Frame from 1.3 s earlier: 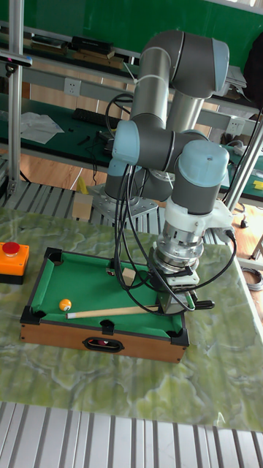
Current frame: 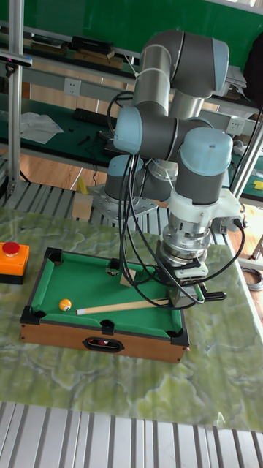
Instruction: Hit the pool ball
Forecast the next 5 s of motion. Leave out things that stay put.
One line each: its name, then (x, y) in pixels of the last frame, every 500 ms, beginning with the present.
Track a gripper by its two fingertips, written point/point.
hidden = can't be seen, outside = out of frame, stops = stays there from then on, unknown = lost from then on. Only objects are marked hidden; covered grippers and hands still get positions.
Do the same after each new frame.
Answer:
wooden pool cue with black handle: (151, 304) (151, 300) (152, 297) (152, 294) (151, 292) (150, 291) (149, 289) (148, 287) (146, 284) (144, 284) (142, 285)
robot gripper: (175, 304)/(174, 298) (176, 301)/(174, 294) (176, 297)/(174, 290) (176, 294)/(174, 287) (175, 292)/(173, 285) (174, 290)/(173, 284) (173, 288)/(171, 281) (171, 285)/(170, 279) (170, 283)/(168, 276) (168, 282)/(166, 276) (166, 283)/(164, 276)

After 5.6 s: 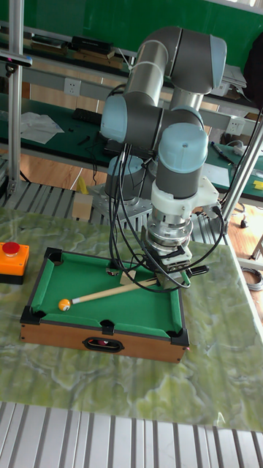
wooden pool cue with black handle: (140, 285) (145, 284) (147, 283) (147, 281) (147, 279) (144, 276) (140, 275) (139, 276) (137, 277) (135, 276) (135, 276)
robot gripper: (164, 283)/(162, 277) (168, 281)/(166, 275) (170, 280)/(167, 273) (169, 277)/(167, 271) (169, 275)/(166, 269) (166, 272)/(163, 266) (163, 270)/(160, 264) (162, 272)/(159, 265) (160, 272)/(157, 266) (158, 271)/(155, 265) (158, 270)/(155, 264)

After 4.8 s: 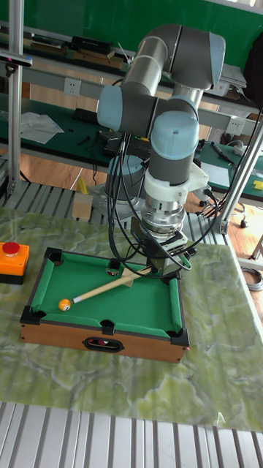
wooden pool cue with black handle: (134, 276) (136, 275) (138, 275) (140, 274) (139, 274) (138, 275) (139, 274) (140, 274) (142, 273) (143, 273) (138, 274)
robot gripper: (157, 271)/(154, 264) (159, 270)/(156, 264) (161, 270)/(157, 264) (162, 269)/(159, 263) (162, 270)/(158, 263) (161, 270)/(158, 264) (161, 270)/(158, 263) (162, 269)/(159, 263) (164, 268)/(160, 262) (165, 268)/(162, 262) (161, 269)/(157, 262)

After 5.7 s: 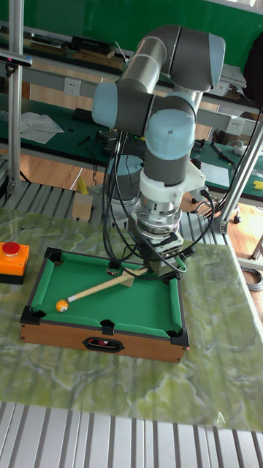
wooden pool cue with black handle: (131, 275) (129, 275) (128, 275) (136, 271) (140, 269) (138, 269) (135, 269) (139, 272) (144, 276) (137, 283) (134, 283)
yellow pool ball: (62, 306) (57, 307) (51, 308) stops
robot gripper: (155, 270)/(151, 264) (154, 271)/(151, 264) (153, 271)/(150, 265) (160, 267)/(157, 261) (163, 265)/(160, 258) (160, 266)/(158, 260) (158, 267)/(157, 261) (162, 270)/(160, 264) (168, 273)/(165, 266) (161, 279)/(158, 272) (158, 280)/(156, 273)

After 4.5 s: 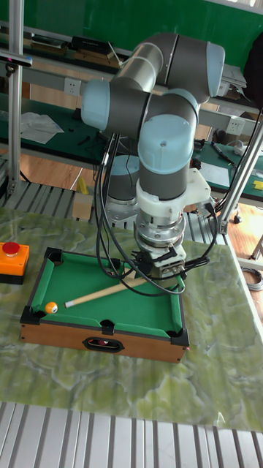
wooden pool cue with black handle: (137, 283) (134, 283) (132, 284) (131, 283) (133, 279) (133, 276) (131, 277) (130, 278) (124, 276) (110, 271) (112, 268)
yellow pool ball: (51, 308) (51, 308) (51, 308) (51, 308) (51, 308) (51, 308) (51, 308) (51, 308) (49, 309) (42, 312) hidden
robot gripper: (161, 279)/(158, 272) (158, 280)/(156, 273) (156, 280)/(153, 274) (155, 279)/(152, 272) (156, 274)/(153, 268) (156, 272)/(153, 265) (155, 272)/(152, 266) (153, 272)/(150, 266) (148, 271)/(145, 265) (136, 266)/(134, 260) (137, 265)/(135, 258)

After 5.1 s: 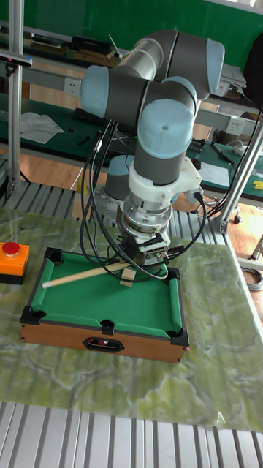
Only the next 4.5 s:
wooden pool cue with black handle: (113, 268) (122, 268) (130, 271) (129, 281) (131, 288) (137, 291) (140, 293) (142, 296) (144, 298) (141, 299)
robot gripper: (138, 264)/(136, 258) (142, 269)/(141, 263) (144, 276)/(145, 269) (143, 286)/(144, 279) (146, 293)/(147, 286) (154, 296)/(155, 289) (159, 297)/(159, 291) (162, 299)/(162, 293) (164, 301)/(164, 295) (161, 304)/(162, 297)

